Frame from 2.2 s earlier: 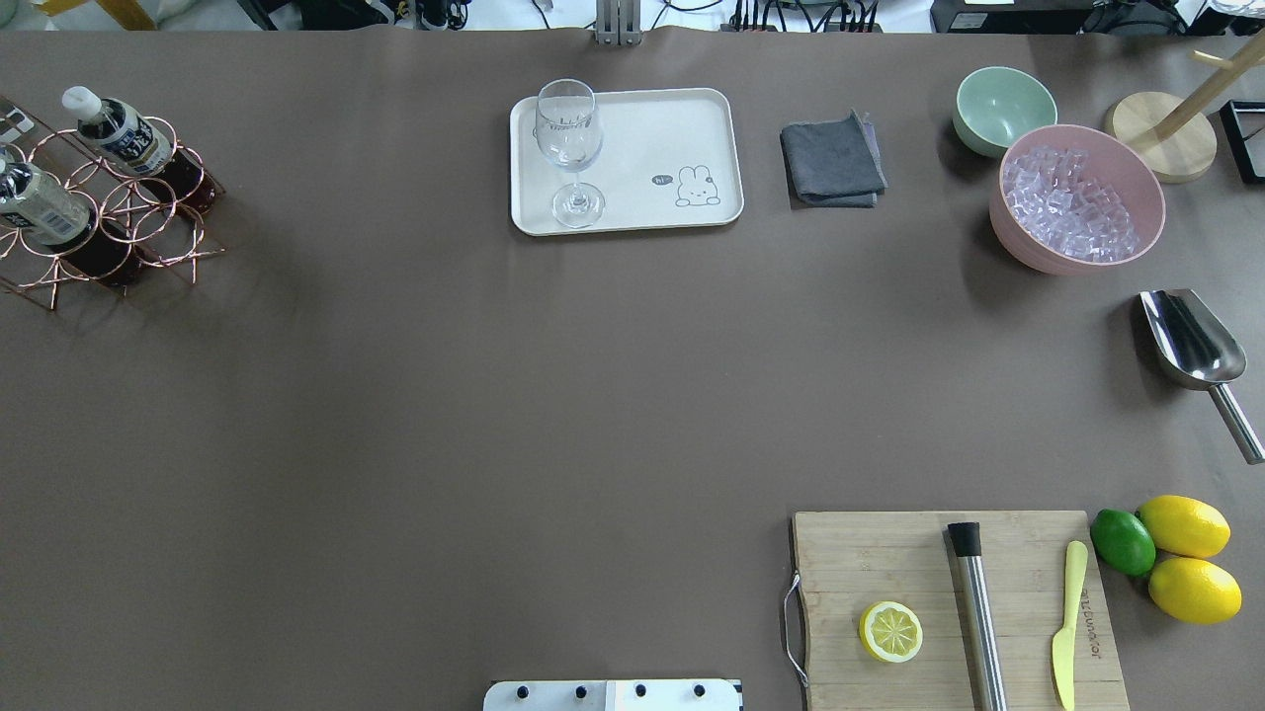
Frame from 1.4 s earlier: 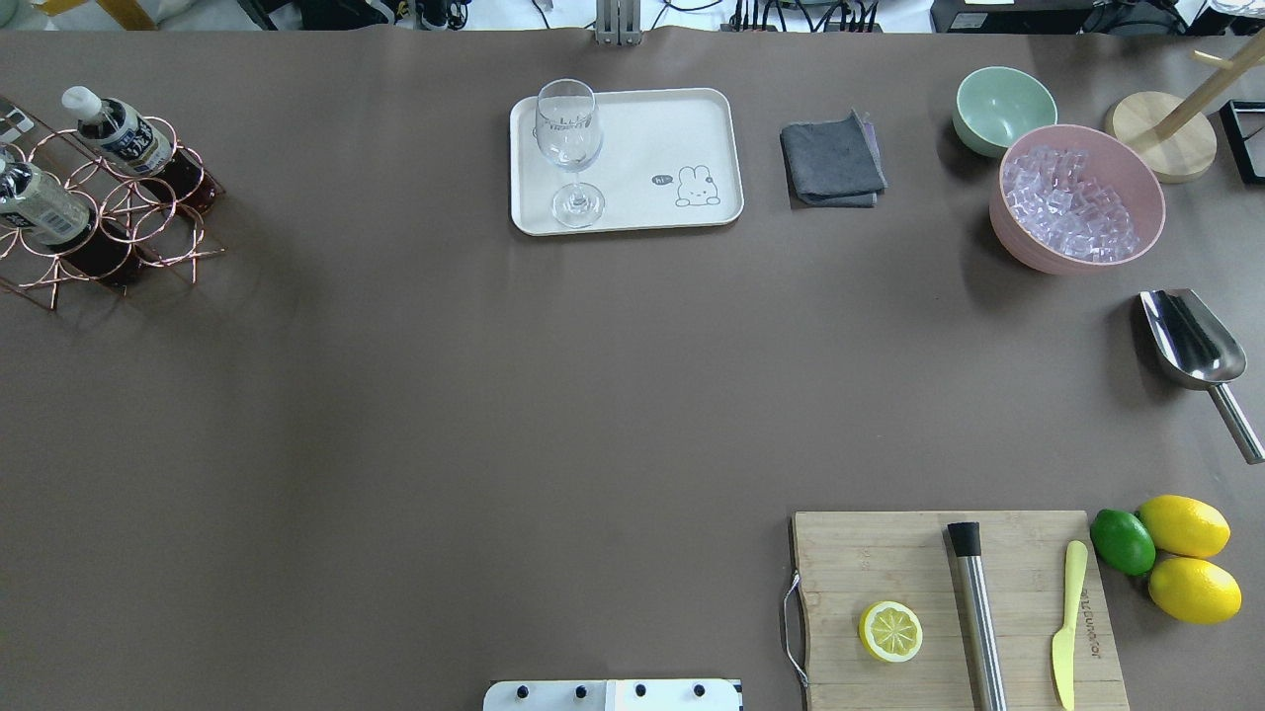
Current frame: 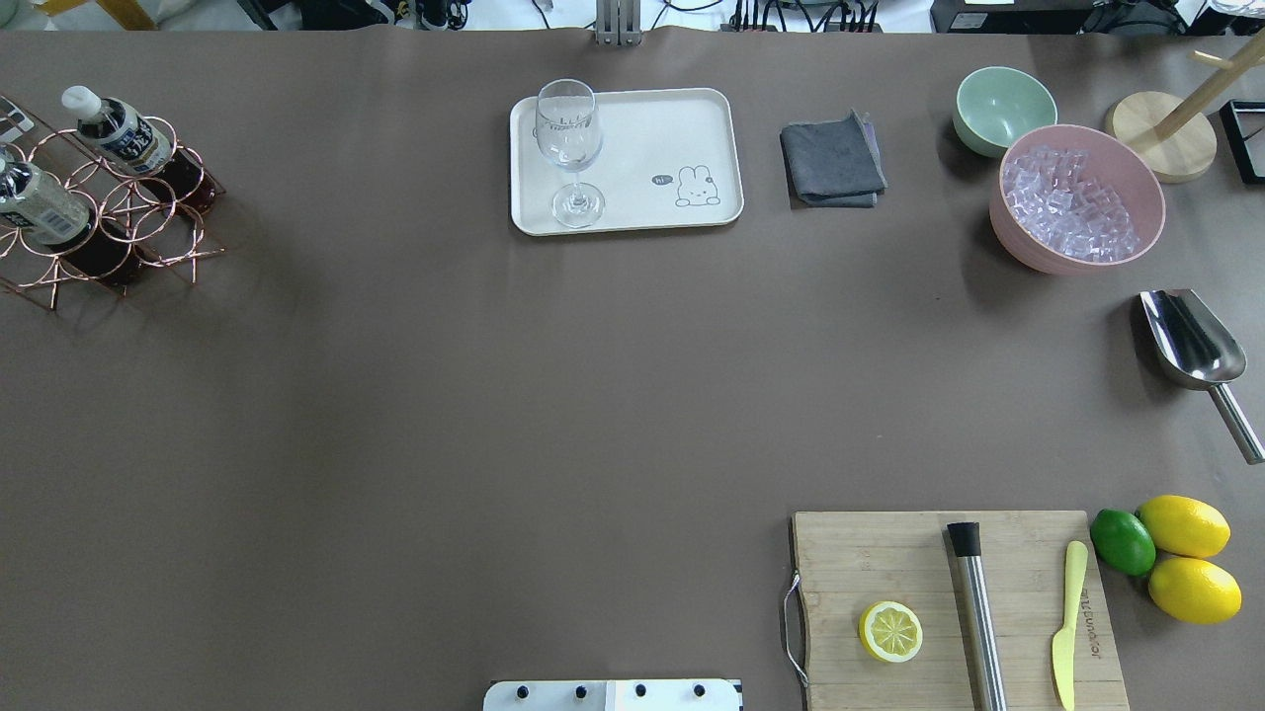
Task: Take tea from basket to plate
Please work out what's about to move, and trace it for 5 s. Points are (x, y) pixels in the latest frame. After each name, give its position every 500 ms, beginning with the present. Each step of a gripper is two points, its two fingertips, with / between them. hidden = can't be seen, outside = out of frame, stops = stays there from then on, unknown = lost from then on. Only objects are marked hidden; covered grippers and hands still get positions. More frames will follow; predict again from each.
copper wire basket: (95, 209) (95, 209) (89, 216) (77, 212) (79, 216) (82, 219) (117, 232) (209, 266) (309, 309) (400, 359) (446, 379)
tea bottle with blue-white label: (142, 150) (142, 148) (142, 152) (123, 142) (120, 137) (120, 136) (171, 150) (297, 183) (404, 239) (498, 302) (545, 327)
tea bottle with pale label: (57, 219) (55, 216) (45, 224) (24, 230) (19, 239) (18, 246) (58, 254) (174, 283) (292, 334) (378, 389) (429, 408)
tea bottle with pale label: hidden hidden hidden hidden hidden hidden hidden (93, 204) (197, 247) (305, 294) (365, 319)
robot's left gripper: outside outside outside outside outside outside outside (8, 103)/(15, 74) (191, 179)/(196, 151) (289, 245)/(296, 216) (389, 285)/(396, 257)

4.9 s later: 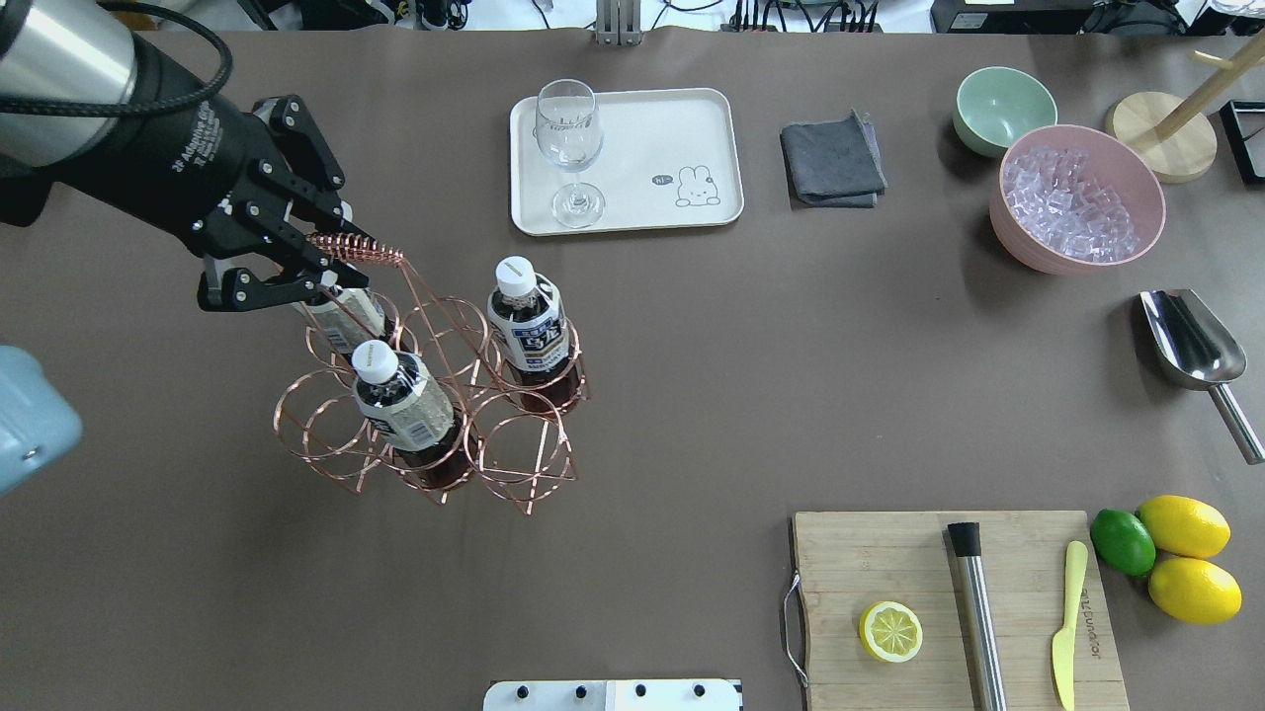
copper wire basket: (433, 387) (480, 356) (502, 350) (536, 319) (575, 357) (613, 381) (612, 378) (608, 370) stops
tea bottle with blue-white label: (536, 338) (570, 299) (586, 285) (615, 256) (647, 288) (682, 309) (681, 306) (679, 301) (677, 296) (682, 302) (684, 304)
tea bottle with pale label: (415, 417) (466, 384) (494, 377) (527, 345) (569, 380) (607, 404) (606, 401) (602, 394) stops
tea bottle with pale label: (356, 326) (389, 302) (401, 305) (439, 275) (473, 316) (512, 347) (511, 343) (508, 333) (505, 324) stops
robot's left gripper: (360, 285)/(368, 257) (428, 271)/(432, 244) (464, 246)/(466, 220) (505, 234)/(506, 209) (560, 259)/(558, 235) (587, 280)/(585, 256) (590, 276)/(588, 251) (593, 274)/(591, 250) (598, 282)/(596, 258) (608, 295)/(606, 271) (610, 295)/(608, 271)
robot's right gripper: outside outside outside outside (1214, 308)/outside (1214, 318)/outside (1222, 327)/outside (1123, 296)/(1203, 303) (967, 277)/(1045, 295) (842, 254)/(924, 290) (755, 221)/(834, 270)

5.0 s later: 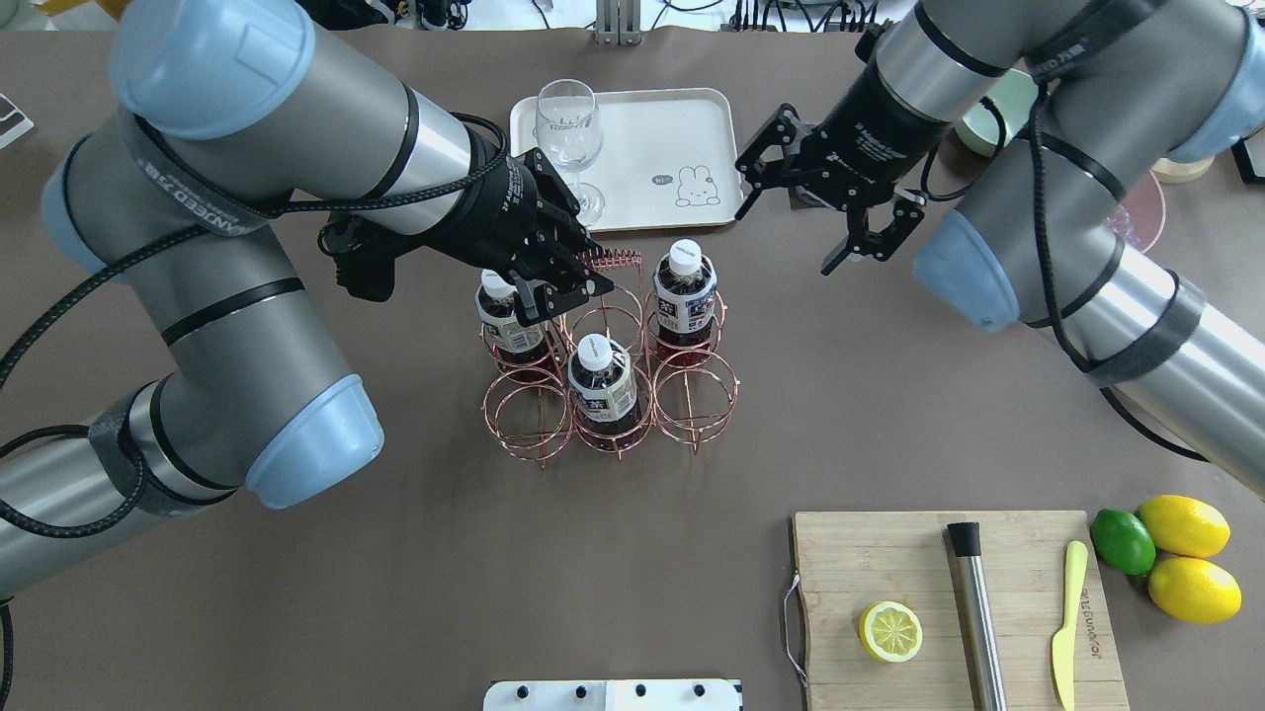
tea bottle with blue-white label: (684, 304) (684, 304) (684, 304) (683, 304) (682, 304) (685, 307) (690, 310) (696, 311) (706, 296) (730, 257) (743, 211)
robot's left gripper: (610, 295)/(608, 271) (610, 295)/(608, 271) (611, 294)/(609, 270) (611, 293)/(609, 269) (609, 290)/(607, 267) (609, 289)/(606, 265) (608, 288)/(606, 264) (608, 287)/(606, 264) (608, 287)/(606, 263) (608, 286)/(606, 263) (602, 270)/(600, 246)
robot's right gripper: (755, 221)/(834, 270) (669, 197)/(738, 253) (644, 210)/(710, 265) (661, 234)/(723, 285) (658, 253)/(705, 291) (668, 265)/(699, 290) (688, 280)/(714, 301) (694, 287)/(722, 310) (704, 269)/(733, 294) (740, 216)/(769, 244) (776, 160)/(806, 190)

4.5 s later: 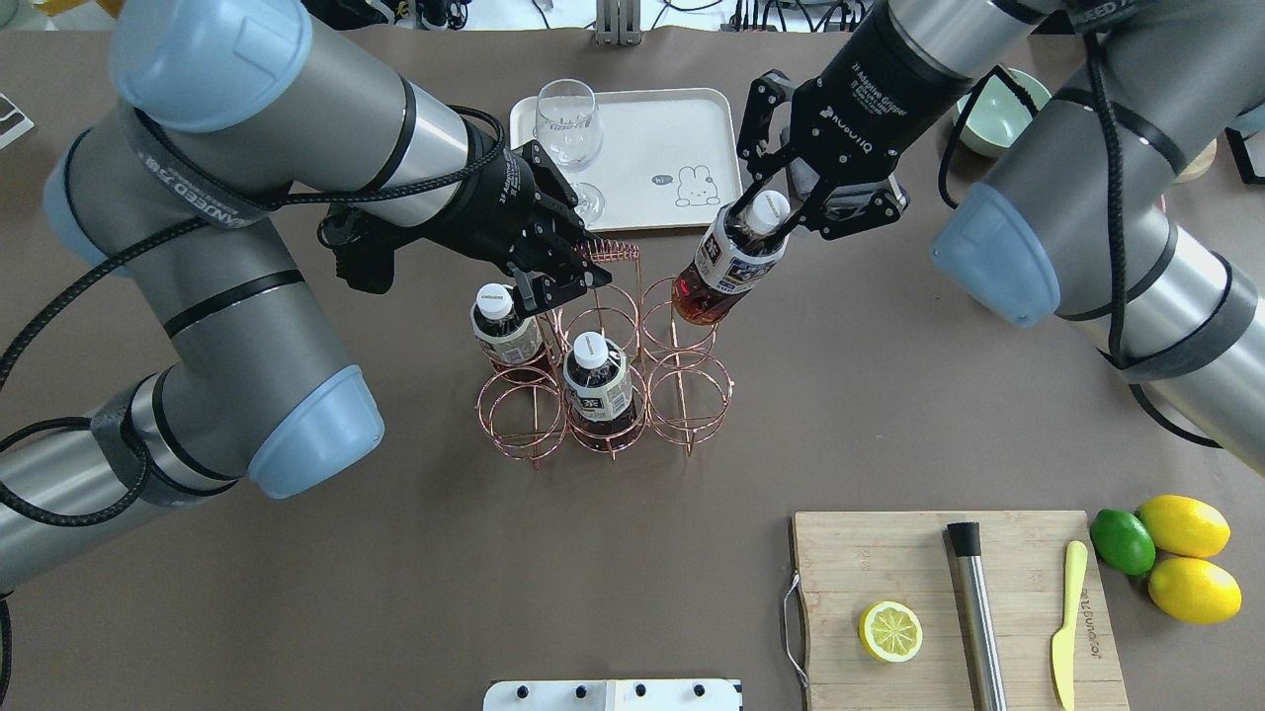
copper wire basket: (603, 361) (611, 350) (619, 340) (604, 317) (536, 269) (448, 256) (352, 260) (280, 250) (208, 239) (140, 227) (115, 200)
tea bottle with blue-white label: (729, 261) (742, 215) (754, 169) (757, 128) (736, 98) (724, 101) (717, 119) (711, 119) (705, 120) (699, 120) (694, 120)
tea bottle with pale label: (599, 387) (606, 377) (614, 367) (597, 345) (524, 298) (429, 284) (326, 285) (245, 267) (165, 250) (88, 231) (51, 201)
tea bottle with pale label: (510, 332) (515, 321) (520, 310) (501, 287) (424, 237) (333, 218) (238, 212) (178, 192) (118, 172) (61, 151) (28, 111)
robot's left gripper: (608, 287)/(606, 263) (602, 272)/(600, 248) (598, 259)/(596, 235) (579, 237)/(578, 213) (485, 170)/(485, 146) (357, 168)/(360, 144) (217, 141)/(222, 116) (82, 103)/(88, 77) (6, 100)/(16, 76) outside outside
robot's right gripper: (736, 222)/(765, 249) (775, 162)/(804, 193) (792, 142)/(824, 165) (775, 95)/(808, 109) (746, 65)/(779, 72) (733, 49)/(764, 51) (719, 81)/(749, 81) (718, 89)/(748, 86) (712, 88)/(741, 84) (701, 90)/(729, 86) (693, 95)/(721, 92)

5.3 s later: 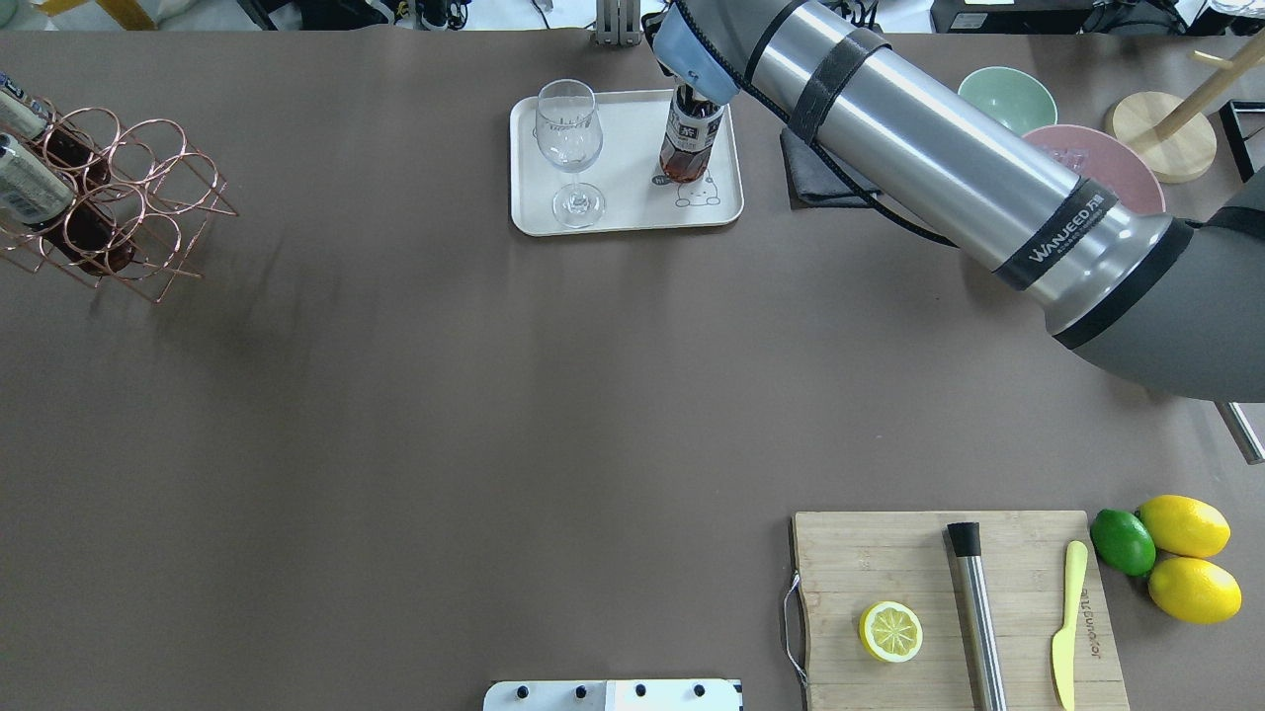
copper wire basket: (109, 194) (122, 150) (123, 142) (129, 140) (135, 145) (141, 152) stops
tea bottle with pale label: (44, 200) (74, 161) (83, 151) (89, 148) (100, 153) (111, 160) (113, 161) stops
tea bottle with pale label: (24, 119) (32, 97) (34, 98) (41, 96) (49, 100) (56, 107) stops
robot's left gripper: outside outside outside outside outside/(0, 14) (6, 38)/(10, 19) (12, 39)/(17, 21) (24, 38)/(28, 20) (20, 44)/(30, 3) (2, 50)/outside outside
robot's right gripper: (691, 98)/(720, 94) (689, 99)/(721, 95) (676, 96)/(730, 89) (669, 91)/(724, 83) (712, 104)/(772, 96) (880, 151)/(953, 144) (1121, 211)/(1203, 202) outside outside outside outside

